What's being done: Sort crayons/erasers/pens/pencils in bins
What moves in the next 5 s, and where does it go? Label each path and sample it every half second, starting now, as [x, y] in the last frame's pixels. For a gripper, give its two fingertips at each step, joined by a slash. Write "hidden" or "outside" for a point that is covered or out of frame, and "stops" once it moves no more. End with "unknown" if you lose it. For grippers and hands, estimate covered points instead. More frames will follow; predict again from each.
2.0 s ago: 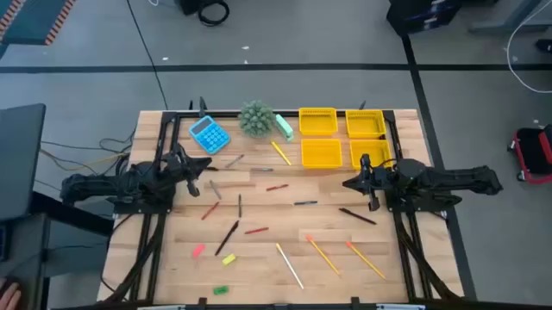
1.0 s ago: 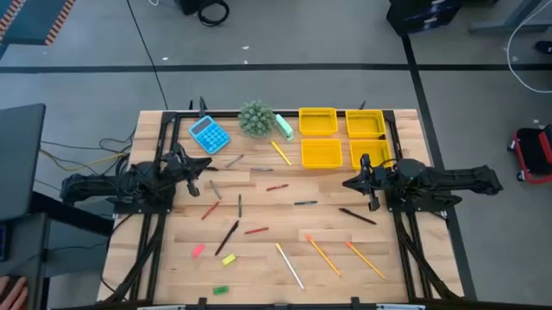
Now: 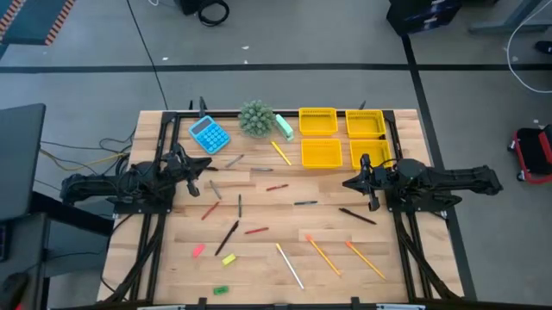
robot's left gripper: [212, 159]/[212, 160] [212, 159]/[212, 160] [212, 159]/[212, 160] [209, 156]/[209, 157] [203, 150]/[204, 152] [201, 144]/[202, 147] [229, 139]/[231, 145] [256, 139]/[257, 143] [261, 133]/[261, 135] [260, 143]/[261, 145] [261, 148]/[261, 150]
robot's right gripper: [342, 185]/[342, 183] [342, 185]/[342, 183] [342, 185]/[342, 183] [342, 184]/[342, 183] [342, 184]/[342, 182] [342, 177]/[342, 176] [344, 167]/[344, 165] [339, 168]/[339, 166] [339, 187]/[340, 185] [345, 208]/[347, 203] [346, 215]/[348, 210]

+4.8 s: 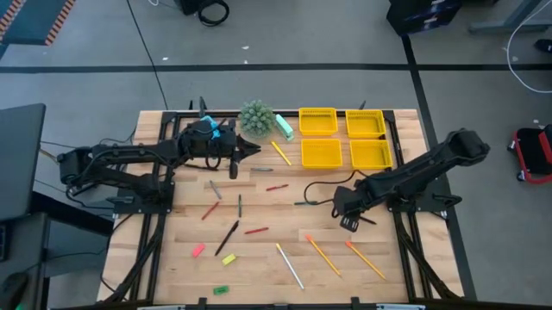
black pen: [357, 216] [358, 217] [358, 218] [358, 217] [355, 212] [349, 203] hidden hidden [363, 117] [367, 120] [367, 122]
robot's left gripper: [261, 147]/[261, 150] [260, 148]/[261, 150] [260, 149]/[260, 151] [260, 149]/[260, 151] [260, 150]/[260, 151] [260, 150]/[260, 151] [260, 150]/[260, 151] [260, 151]/[260, 152] [260, 158]/[260, 158] [259, 165]/[259, 165] [259, 166]/[259, 167]
robot's right gripper: [346, 214]/[348, 209] [348, 217]/[350, 211] [350, 215]/[351, 212] [349, 214]/[350, 210] [346, 212]/[346, 210] [335, 188]/[336, 186] [332, 133]/[333, 131] [352, 108]/[354, 107] [351, 114]/[352, 112] [358, 115]/[360, 113] [359, 116]/[360, 114]

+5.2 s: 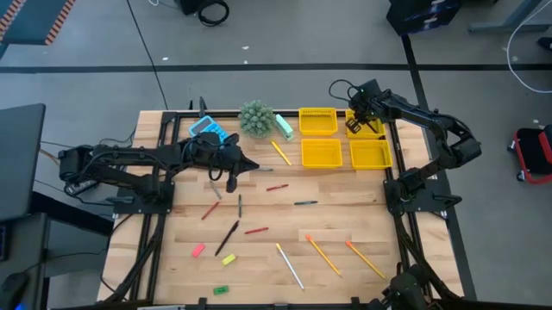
robot's left gripper: [259, 166]/[259, 167] [259, 166]/[259, 167] [258, 167]/[258, 168] [257, 169]/[257, 169] [257, 158]/[257, 158] [249, 144]/[249, 145] [243, 154]/[243, 155] [244, 158]/[244, 159] stops
robot's right gripper: [358, 116]/[360, 114] [357, 117]/[360, 115] [356, 114]/[360, 111] [327, 148]/[330, 143] [309, 188]/[310, 183] [303, 203]/[304, 198] [300, 205]/[301, 200] [304, 206]/[305, 201] [304, 205]/[305, 202] [308, 202]/[308, 200] [313, 170]/[313, 168]

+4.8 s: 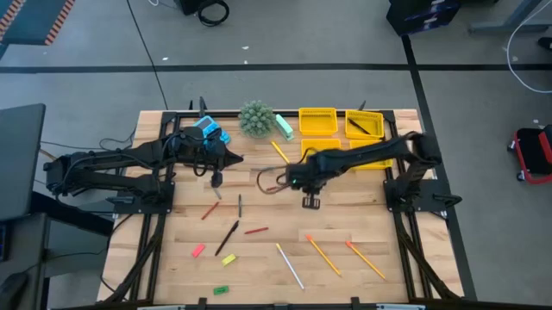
robot's left gripper: [243, 159]/[243, 160] [243, 159]/[243, 160] [243, 159]/[243, 160] [243, 160]/[243, 160] [243, 160]/[243, 160] [242, 160]/[242, 161] [243, 160]/[243, 161] [244, 156]/[244, 157] [239, 148]/[239, 149] [234, 145]/[234, 146] [232, 146]/[232, 147]
robot's right gripper: [307, 187]/[308, 185] [317, 154]/[317, 152] [319, 155]/[320, 153] [321, 156]/[321, 154] [322, 160]/[322, 158] [320, 155]/[322, 151] [305, 161]/[306, 156] [282, 179]/[283, 174] [276, 186]/[276, 181] [276, 189]/[276, 184] [280, 191]/[280, 187]

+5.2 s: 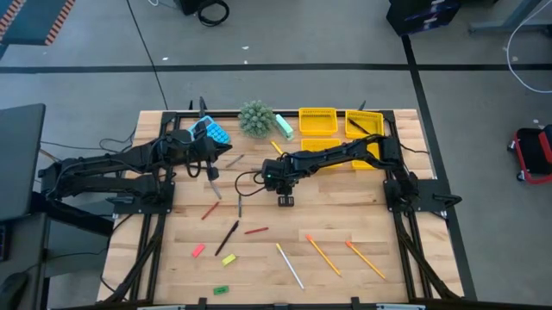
robot's right gripper: [280, 191]/[280, 186] [282, 189]/[282, 188] [281, 184]/[280, 183] [292, 160]/[292, 158] [312, 154]/[312, 153] [327, 154]/[327, 153] [323, 159]/[323, 157] stops

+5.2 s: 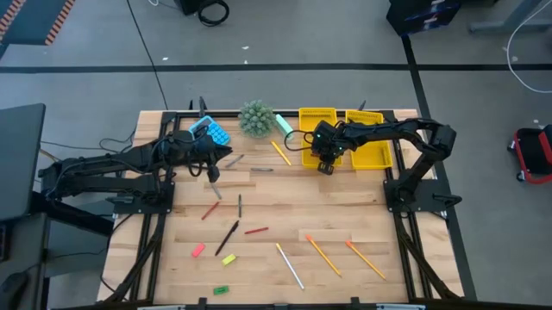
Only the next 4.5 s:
gray crayon: [262, 170] [262, 170] [262, 170] [262, 170] [262, 170] [262, 170] [262, 170] [262, 170] [269, 167] [280, 162]
robot's left gripper: [232, 148]/[233, 151] [231, 149]/[232, 151] [241, 142]/[243, 147] [261, 149]/[262, 156] [260, 164]/[260, 171] [262, 165]/[261, 172] [258, 168]/[258, 173] [258, 170]/[258, 174] [260, 172]/[260, 173] [277, 164]/[277, 165]
robot's right gripper: [322, 160]/[323, 156] [318, 155]/[320, 150] [318, 151]/[320, 146] [325, 141]/[327, 135] [332, 144]/[335, 138] [332, 145]/[334, 138] [329, 143]/[331, 137] [329, 143]/[331, 137] [329, 143]/[332, 137] [333, 152]/[336, 146]

